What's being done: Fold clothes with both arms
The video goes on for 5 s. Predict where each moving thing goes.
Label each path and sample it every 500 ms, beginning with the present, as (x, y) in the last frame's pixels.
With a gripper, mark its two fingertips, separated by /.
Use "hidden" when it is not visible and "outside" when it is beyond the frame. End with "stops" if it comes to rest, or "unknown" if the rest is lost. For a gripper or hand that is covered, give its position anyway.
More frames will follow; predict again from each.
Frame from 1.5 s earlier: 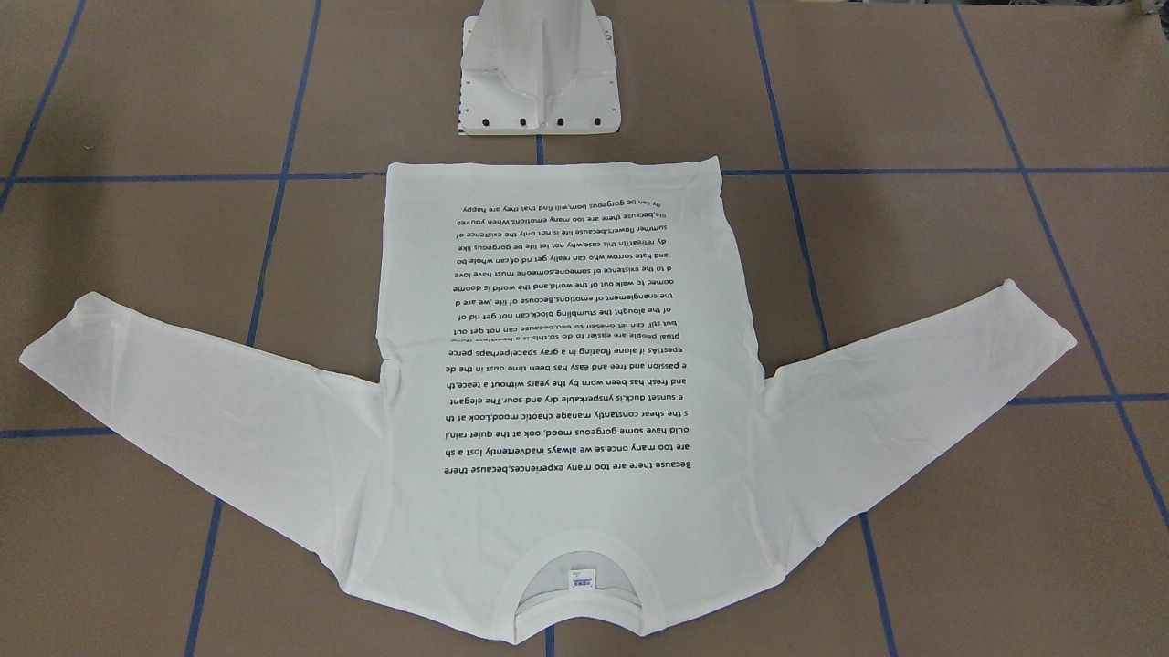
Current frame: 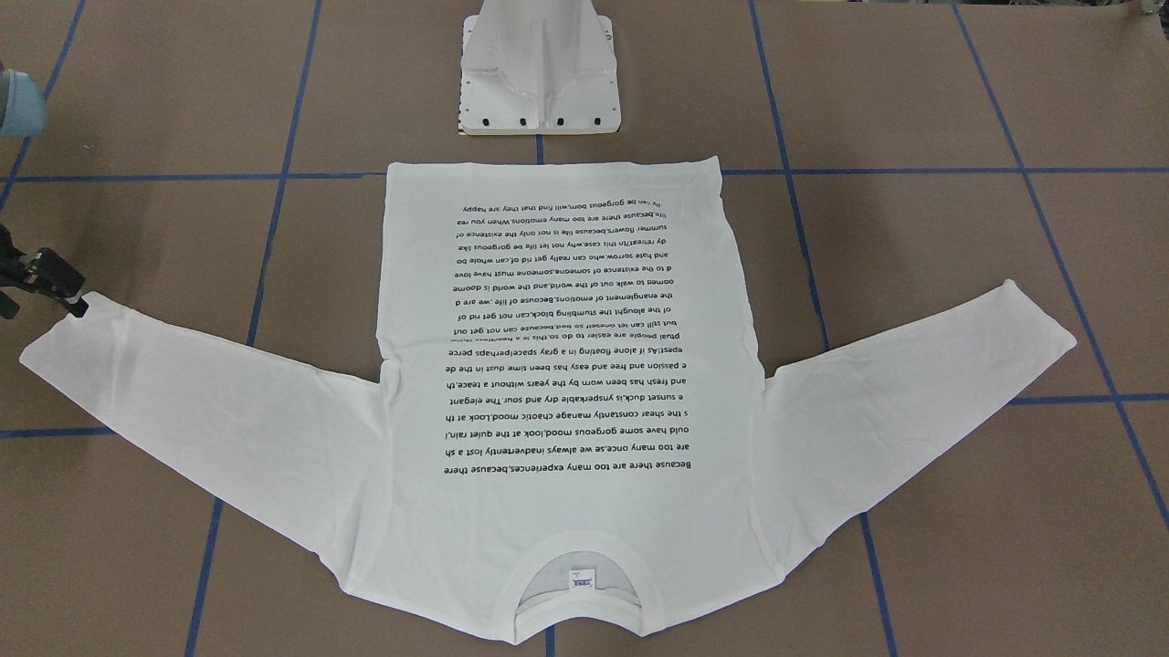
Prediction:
white long-sleeved shirt with black text: (563, 403) (563, 403) (563, 403) (564, 403) (564, 403) (567, 404) (578, 404) (594, 403) (611, 402) stops
robot's right gripper: (89, 314)/(27, 315) (105, 314)/(52, 314) (106, 311)/(57, 310) (95, 311)/(79, 310) (96, 308)/(95, 308) (112, 323)/(110, 323) (253, 355)/(250, 355) (440, 385)/(437, 385) (609, 420)/(607, 420) (678, 394)/(676, 395) (718, 355)/(716, 355)

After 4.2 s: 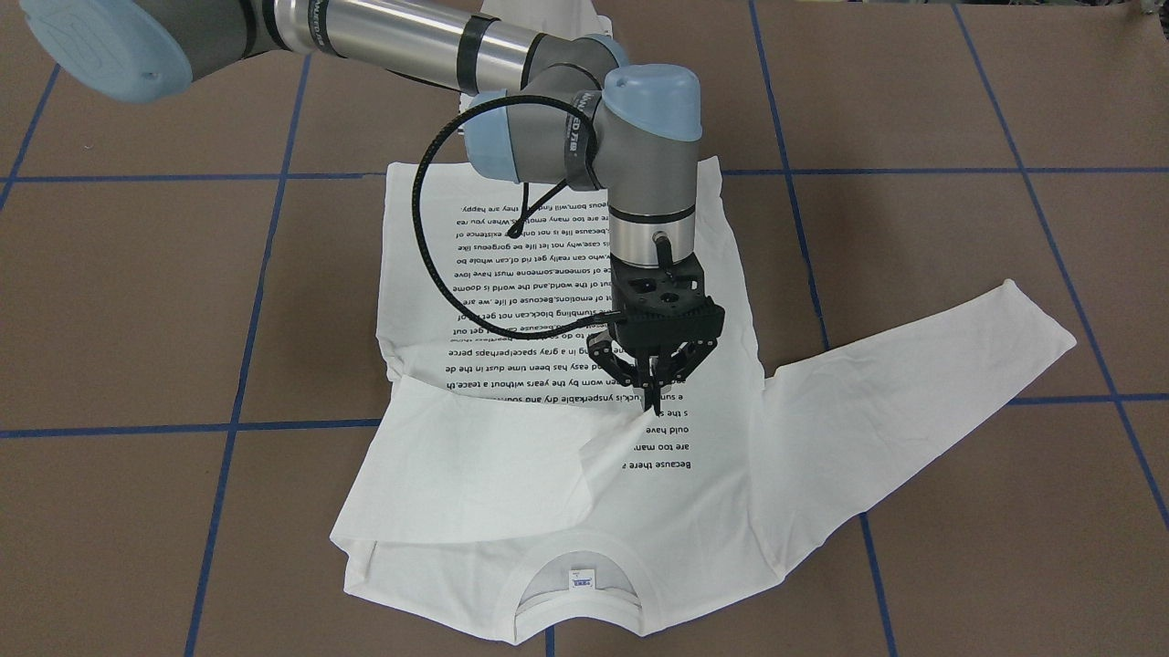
robot's left gripper: outside outside outside outside outside outside outside/(1113, 273) (1110, 278)/(1048, 267) (1062, 284)/(1003, 272) (1035, 287)/(985, 275) (1013, 287)/(998, 283)
robot's right gripper: (647, 413)/(644, 413) (697, 378)/(695, 379) (725, 345)/(723, 345) (745, 335)/(704, 339) (732, 353)/(659, 359) (596, 369)/(517, 376) (343, 367)/(253, 390) (156, 352)/(58, 382) (137, 349)/(39, 378) stops

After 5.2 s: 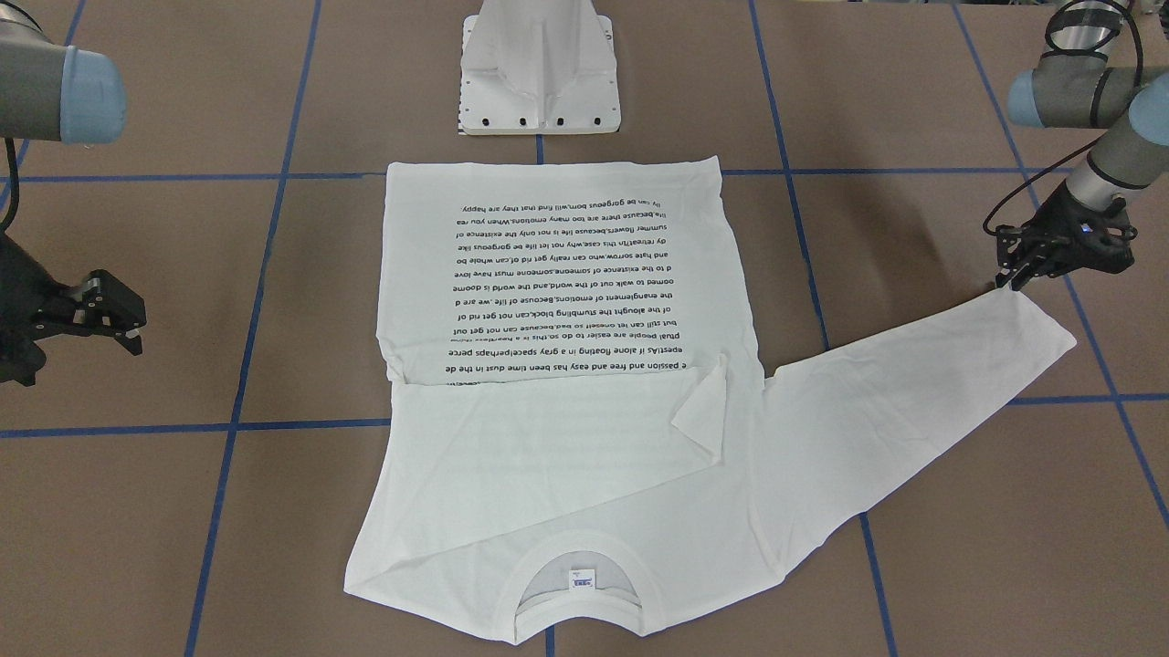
white long-sleeved shirt with black text: (619, 401) (619, 401) (618, 403) (605, 403) (591, 403) (581, 403) (575, 403) stops
robot's left gripper: (1013, 287)/(999, 283) (1000, 290)/(999, 290) (975, 311)/(974, 311) (933, 350)/(933, 350) (800, 359)/(800, 359) (613, 356)/(613, 356) (496, 354)/(495, 354) (455, 316)/(452, 316) (487, 316)/(434, 306) (568, 345)/(503, 329) (732, 349)/(663, 324)
robot's right gripper: (137, 348)/(39, 377) (137, 348)/(39, 376) (136, 348)/(39, 376) (137, 346)/(39, 375) (137, 346)/(39, 374) (136, 346)/(38, 375) (137, 346)/(39, 374) (136, 347)/(38, 374) (140, 347)/(43, 374) (255, 353)/(168, 373) (419, 374)/(341, 384)

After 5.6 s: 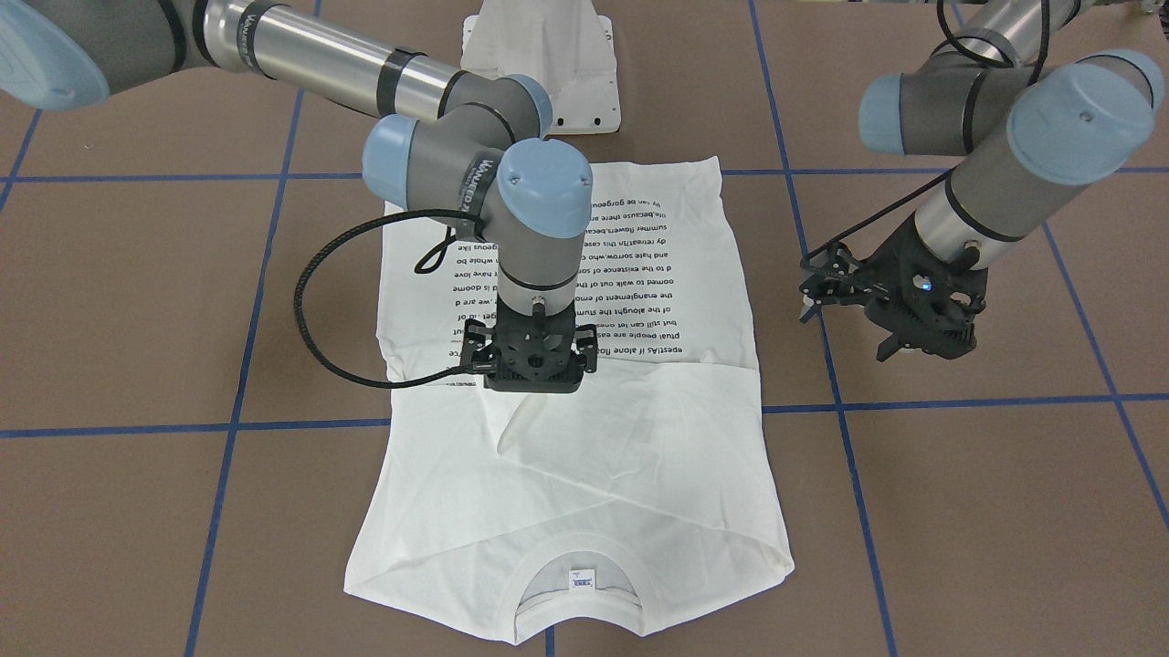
robot's left gripper: (874, 354)/(804, 319) (880, 352)/(811, 316) (880, 350)/(810, 314) (878, 349)/(809, 314) (878, 349)/(808, 314) (877, 349)/(807, 313) (868, 314)/(797, 290) (799, 244)/(733, 235) (751, 198)/(695, 195) (736, 179)/(686, 182) (717, 180)/(694, 182)
robot's right gripper: (559, 386)/(487, 384) (577, 392)/(510, 386) (557, 397)/(493, 393) (517, 393)/(455, 394) (423, 399)/(359, 412) (362, 427)/(291, 450) (369, 360)/(294, 376) (361, 250)/(293, 256) (396, 203)/(334, 205) (405, 193)/(345, 195) (406, 192)/(345, 194)

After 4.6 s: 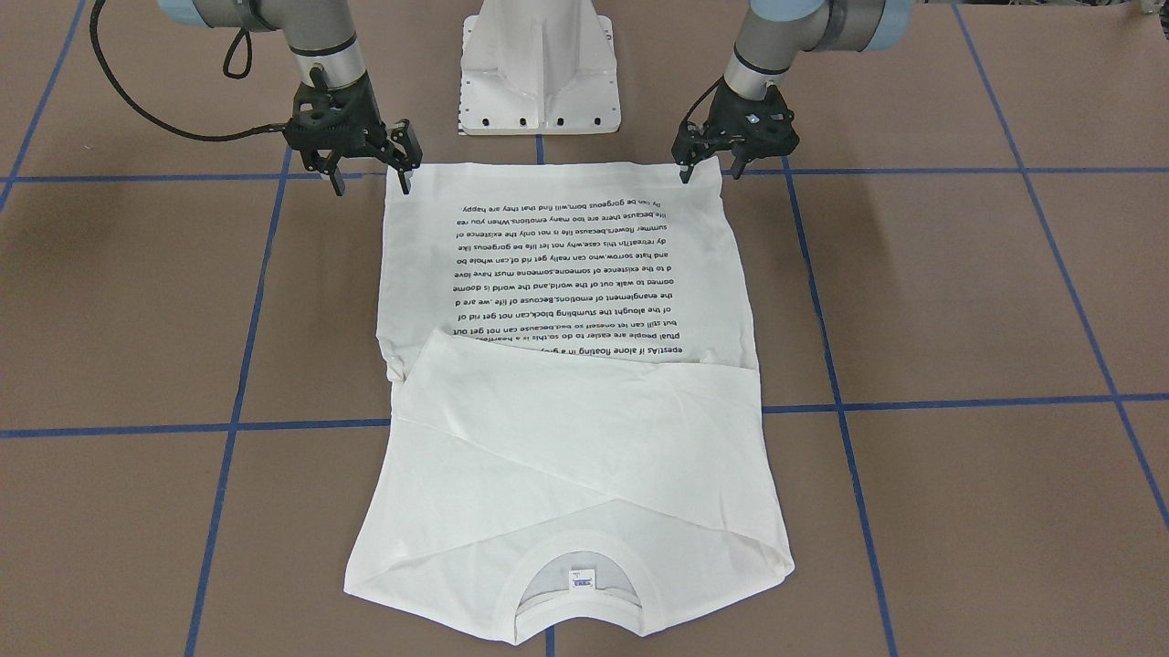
white long-sleeved shirt with black text: (568, 401) (568, 401) (568, 401) (568, 401) (568, 401) (569, 399) (570, 396) (570, 396) (569, 394) (564, 376) (559, 358)
robot's left gripper: (733, 178)/(685, 181) (716, 179)/(694, 181) (718, 176)/(697, 178) (716, 175)/(699, 176) (710, 170)/(708, 171) (706, 151)/(705, 151) (705, 150)/(703, 150) (705, 150)/(703, 150) (705, 149)/(703, 149) (703, 147)/(701, 147) (697, 95)/(696, 95)
robot's right gripper: (405, 193)/(345, 195) (406, 192)/(346, 194) (406, 192)/(346, 194) (406, 192)/(346, 193) (410, 188)/(351, 189) (419, 179)/(363, 179) (413, 178)/(379, 177) (411, 175)/(380, 174) (405, 174)/(390, 174) (393, 171)/(391, 171) (350, 102)/(348, 102)

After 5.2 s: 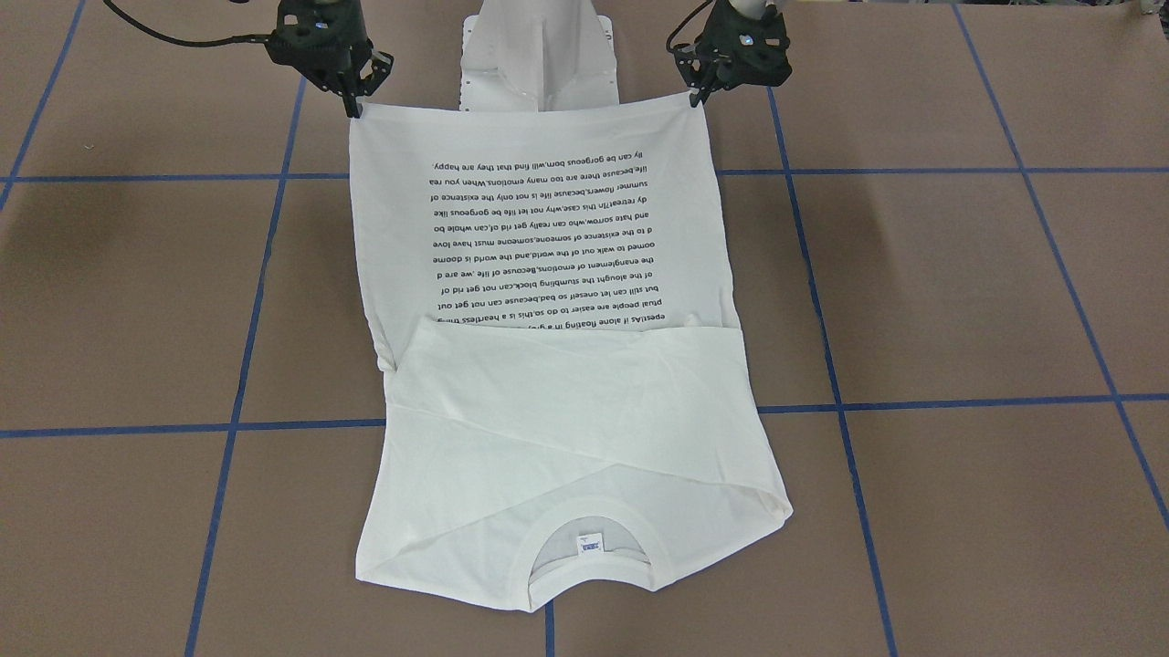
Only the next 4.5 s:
white long-sleeved shirt with black text: (557, 352) (555, 349) (554, 349) (556, 373) (558, 396) (560, 412) stops
robot's left gripper: (702, 69)/(701, 69) (707, 90)/(705, 90) (756, 190)/(753, 190) (757, 295)/(755, 295) (751, 397)/(749, 397) (757, 450)/(755, 450) (796, 432)/(768, 430) (799, 360)/(735, 349) (776, 326)/(720, 313) (742, 312)/(709, 306)
robot's right gripper: (341, 76)/(339, 76) (344, 91)/(342, 91) (329, 187)/(326, 187) (352, 293)/(349, 293) (364, 414)/(362, 414) (350, 456)/(346, 456) (376, 457)/(326, 454) (392, 448)/(312, 445) stops

